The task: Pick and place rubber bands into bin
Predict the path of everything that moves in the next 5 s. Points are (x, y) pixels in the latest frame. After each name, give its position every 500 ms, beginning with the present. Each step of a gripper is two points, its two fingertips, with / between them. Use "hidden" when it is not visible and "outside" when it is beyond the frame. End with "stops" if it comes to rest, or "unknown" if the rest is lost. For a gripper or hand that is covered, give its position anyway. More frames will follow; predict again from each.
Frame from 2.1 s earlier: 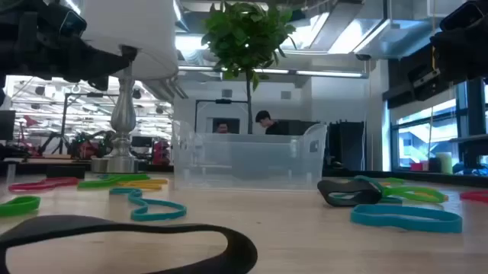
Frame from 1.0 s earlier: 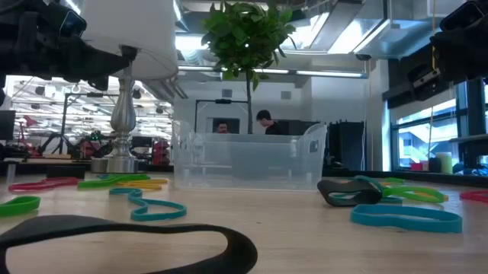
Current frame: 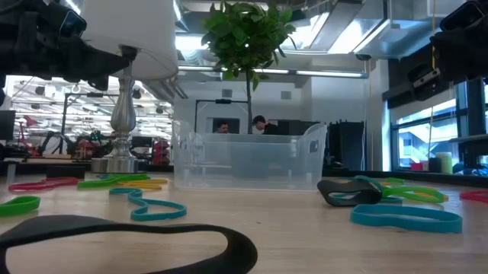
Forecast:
wide black rubber band: (66, 172) (66, 172) (66, 172) (66, 172) (66, 172) (66, 172) (66, 172) (66, 172) (66, 172) (97, 134) (147, 71)
robot's left gripper: (127, 63)/(127, 63) (127, 63)/(127, 63) (127, 63)/(127, 63) (134, 67)/(134, 67) (134, 61)/(133, 61) (131, 77)/(131, 77) (108, 125)/(108, 125) (83, 156)/(83, 158) (59, 177)/(59, 179) (55, 140)/(55, 141) (141, 79)/(141, 79)

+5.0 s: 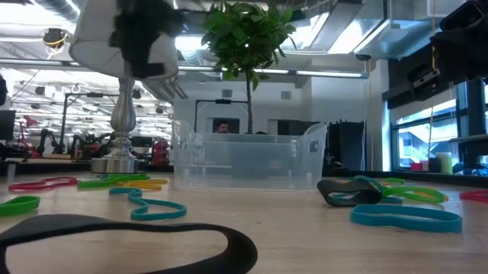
wide black rubber band: (147, 71) (231, 72) (249, 151) (256, 165) (262, 177) stops
robot's left gripper: (141, 79)/(141, 79) (226, 82)/(226, 82) (243, 157)/(244, 157) (254, 175)/(254, 175) (251, 174)/(256, 176) (254, 127)/(258, 126) (258, 63)/(258, 62) (243, 38)/(243, 38) (195, 64)/(195, 64) (117, 81)/(117, 81) (107, 73)/(107, 73)
robot's right gripper: (442, 41)/(438, 43) (442, 41)/(438, 43) (442, 41)/(438, 43) (442, 41)/(438, 43) (442, 41)/(438, 43) (442, 41)/(438, 43) (442, 40)/(438, 43) (442, 41)/(438, 43) (418, 51)/(418, 51) (363, 40)/(363, 40) (331, 101)/(331, 101)

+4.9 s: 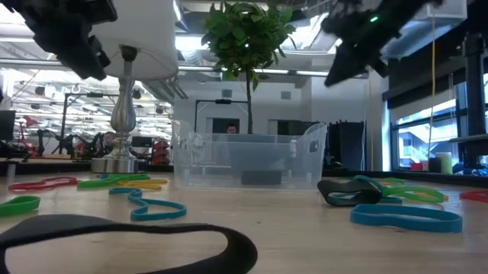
teal rubber band: (363, 180) (363, 180) (363, 180) (363, 180) (360, 162) (356, 140) (289, 80) (242, 100) (226, 155) (232, 175) (233, 177)
robot's left gripper: (103, 77)/(103, 77) (117, 70)/(117, 70) (122, 72)/(122, 72) (122, 72)/(122, 72) (122, 72)/(122, 72) (122, 72)/(122, 72) (127, 74)/(127, 74) stops
robot's right gripper: (326, 88)/(326, 88) (353, 145)/(357, 144) (355, 174)/(369, 174) (357, 188)/(370, 187) (360, 188)/(361, 188) (355, 138)/(355, 138) (283, 37)/(283, 37) (228, 85)/(228, 85) (237, 142)/(238, 142) (241, 145)/(246, 146) (246, 108)/(246, 108)

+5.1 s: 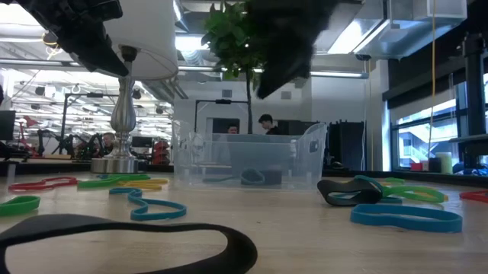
green rubber band: (128, 177) (128, 177) (128, 177) (128, 177) (128, 177) (136, 138) (182, 98) (251, 74) (245, 149) (233, 170) (223, 179)
robot's left gripper: (126, 74)/(126, 74) (139, 77)/(139, 77) (125, 132)/(125, 132) (120, 163)/(125, 164) (114, 183)/(118, 186) (120, 153)/(120, 153) (192, 47)/(192, 47) (262, 77)/(262, 77) (229, 154)/(229, 154) (224, 159)/(229, 158) (234, 100)/(239, 94)
robot's right gripper: (259, 101)/(260, 101) (356, 72)/(355, 73) (395, 78)/(395, 79) (407, 90)/(406, 90) (408, 91)/(407, 91) (409, 91)/(408, 92) (409, 92)/(408, 93) (409, 96)/(407, 96) stops

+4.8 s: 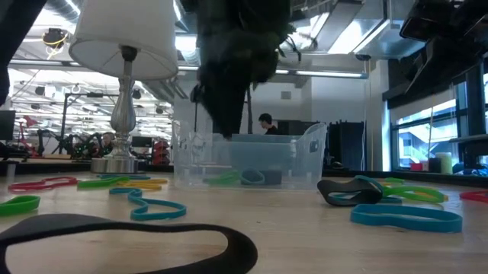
yellow rubber band: (420, 196) (420, 196) (420, 196) (420, 196) (420, 195) (421, 190) (421, 184) (405, 137) (323, 76) (287, 105) (278, 144)
robot's left gripper: (228, 137)/(234, 134) (228, 67)/(229, 65) (158, 89)/(158, 89) (128, 81)/(128, 81) (119, 86)/(119, 86) (118, 87)/(118, 87) (120, 86)/(119, 86) (121, 85)/(120, 85) (126, 82)/(126, 82) (130, 79)/(130, 78) (130, 79)/(130, 78)
robot's right gripper: (411, 99)/(410, 100) (403, 89)/(402, 90) (364, 84)/(364, 84) (415, 128)/(415, 128) (404, 172)/(417, 174) (416, 208)/(433, 208) (413, 193)/(415, 193) (398, 132)/(399, 132) (317, 55)/(317, 55) (256, 88)/(256, 88) (270, 124)/(271, 124)

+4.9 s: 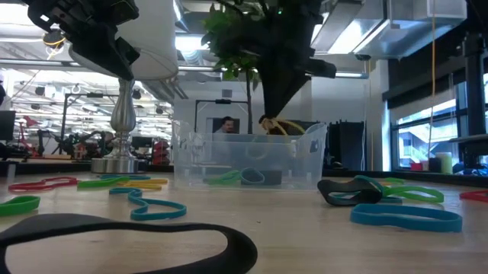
yellow rubber band: (278, 136) (278, 177) stops
red rubber band: (43, 184) (43, 184) (43, 184) (43, 184) (43, 184) (43, 184) (47, 179) (134, 86) (250, 26) (240, 109) (226, 157)
robot's left gripper: (130, 79)/(130, 78) (130, 79)/(130, 78) (133, 68)/(133, 68) (105, 83)/(105, 83) (48, 140)/(53, 139) (49, 170)/(61, 171) (49, 180)/(49, 180) (136, 83)/(136, 83) (241, 4)/(241, 3) (242, 85)/(242, 85) (216, 122)/(217, 122)
robot's right gripper: (270, 123)/(270, 123) (273, 125)/(278, 125) (302, 87)/(302, 87) (386, 95)/(386, 95) (403, 95)/(402, 96) (403, 96)/(403, 96) (403, 96)/(403, 96) (403, 95)/(402, 96) (396, 90)/(396, 90) stops

